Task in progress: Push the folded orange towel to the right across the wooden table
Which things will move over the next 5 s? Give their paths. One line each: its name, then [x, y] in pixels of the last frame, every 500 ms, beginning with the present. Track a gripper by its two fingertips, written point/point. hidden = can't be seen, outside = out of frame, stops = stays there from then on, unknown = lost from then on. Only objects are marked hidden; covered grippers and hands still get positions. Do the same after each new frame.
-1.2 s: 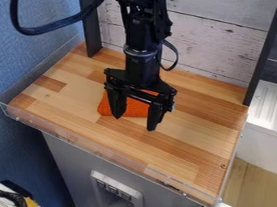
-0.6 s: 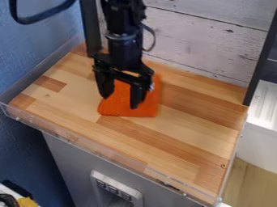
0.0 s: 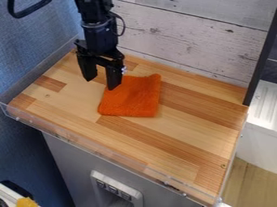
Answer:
folded orange towel: [131, 96] [131, 96] [131, 96] [131, 96] [131, 96] [131, 96] [131, 96] [131, 96] [151, 102] [180, 112] [198, 118]
black robot gripper: [89, 80]/[111, 89] [80, 77]/[98, 84] [79, 77]/[90, 80] [78, 78]/[82, 79] [79, 86]/[83, 86] [84, 87]/[88, 87] [88, 84]/[92, 85] [91, 91]/[95, 91] [113, 100]/[117, 101] [142, 106]/[146, 107] [159, 110]/[164, 111]

